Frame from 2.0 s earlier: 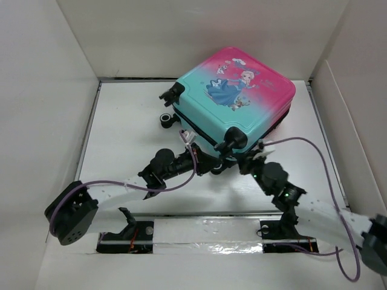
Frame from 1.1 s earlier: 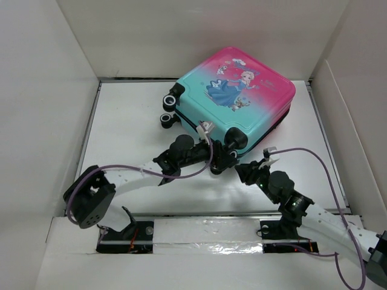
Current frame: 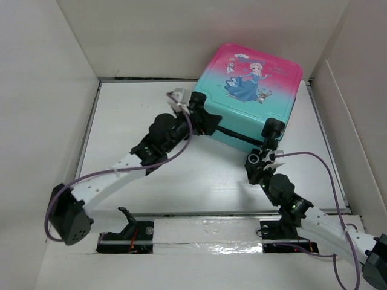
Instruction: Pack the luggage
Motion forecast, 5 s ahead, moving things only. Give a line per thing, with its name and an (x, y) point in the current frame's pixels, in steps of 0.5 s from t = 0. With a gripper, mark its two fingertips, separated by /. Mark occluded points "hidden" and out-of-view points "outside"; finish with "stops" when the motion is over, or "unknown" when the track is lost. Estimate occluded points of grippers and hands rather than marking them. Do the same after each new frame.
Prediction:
pink and teal suitcase: (247, 100) (247, 100) (247, 100) (237, 104) (223, 110) (221, 112) (221, 112) (218, 110) (229, 108) (230, 108) (233, 109)
robot's left gripper: (204, 114)/(220, 117) (177, 124)/(196, 126) (189, 109)/(200, 112) (185, 118)/(192, 118) (177, 133)/(183, 132) (177, 136)/(183, 135) (177, 136)/(183, 135) (176, 135)/(182, 134) (183, 128)/(188, 126) (196, 134)/(200, 132) (192, 144)/(196, 142)
robot's right gripper: (246, 163)/(246, 163) (242, 161)/(250, 160) (240, 166)/(248, 164) (247, 158)/(248, 158) (236, 156)/(240, 155) (243, 165)/(249, 164) (244, 160)/(252, 161) (250, 151)/(251, 151) (219, 149)/(219, 149) (201, 148)/(201, 148) (176, 175)/(176, 175)

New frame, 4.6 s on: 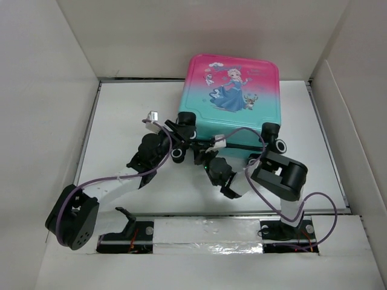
pink and teal suitcase: (230, 108) (234, 109) (239, 109) (244, 110) (243, 111) (242, 113) (243, 112) (238, 110) (235, 113) stops
robot's left gripper: (190, 131)/(195, 128) (193, 145)/(197, 142) (209, 143)/(213, 141) (217, 142)/(221, 139) (216, 143)/(220, 141) (214, 144)/(218, 142) (218, 143)/(222, 141) (209, 138)/(213, 134) (205, 142)/(206, 139) (204, 143)/(205, 139) (201, 143)/(202, 139)
robot's right gripper: (191, 144)/(192, 144) (198, 178)/(198, 178) (219, 161)/(225, 159) (226, 155)/(236, 153) (216, 155)/(224, 153) (222, 155)/(222, 155) (209, 158)/(209, 158) (182, 156)/(190, 153) (202, 169)/(211, 164) (194, 149)/(211, 140) (185, 144)/(196, 137)

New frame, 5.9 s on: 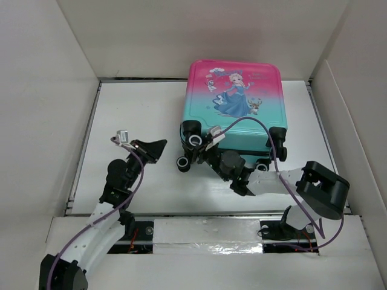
robot's left gripper: (165, 140)/(165, 140) (183, 156)/(190, 157) (188, 150)/(194, 151) (192, 151)/(197, 151) (189, 147)/(195, 146) (195, 149)/(195, 149) (181, 143)/(181, 143) (196, 160)/(203, 162) (195, 155)/(200, 156) (185, 150)/(185, 150) (191, 155)/(191, 155)
robot's right gripper: (185, 142)/(196, 136) (186, 144)/(197, 137) (185, 144)/(196, 137) (185, 143)/(196, 136) (187, 141)/(198, 134) (190, 146)/(201, 139) (194, 154)/(204, 147) (187, 152)/(197, 144) (188, 151)/(198, 143) (188, 153)/(197, 146) (188, 154)/(197, 146)

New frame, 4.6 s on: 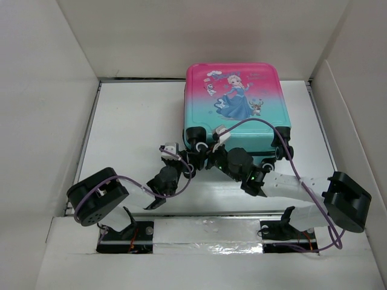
robot's left gripper: (184, 150)/(184, 150) (195, 156)/(195, 156) (198, 156)/(199, 157) (197, 155)/(197, 155) (174, 143)/(174, 143) (191, 159)/(196, 161) (197, 163)/(203, 167) (203, 160)/(204, 161) (203, 157)/(203, 157) (187, 154)/(187, 154) (177, 145)/(177, 145)
robot's right gripper: (187, 154)/(197, 146) (188, 154)/(197, 146) (188, 153)/(198, 146) (189, 153)/(199, 146) (198, 163)/(207, 154) (198, 161)/(207, 153) (193, 159)/(202, 150) (193, 157)/(202, 149) (193, 156)/(202, 148) (195, 158)/(204, 150) (198, 163)/(206, 154)

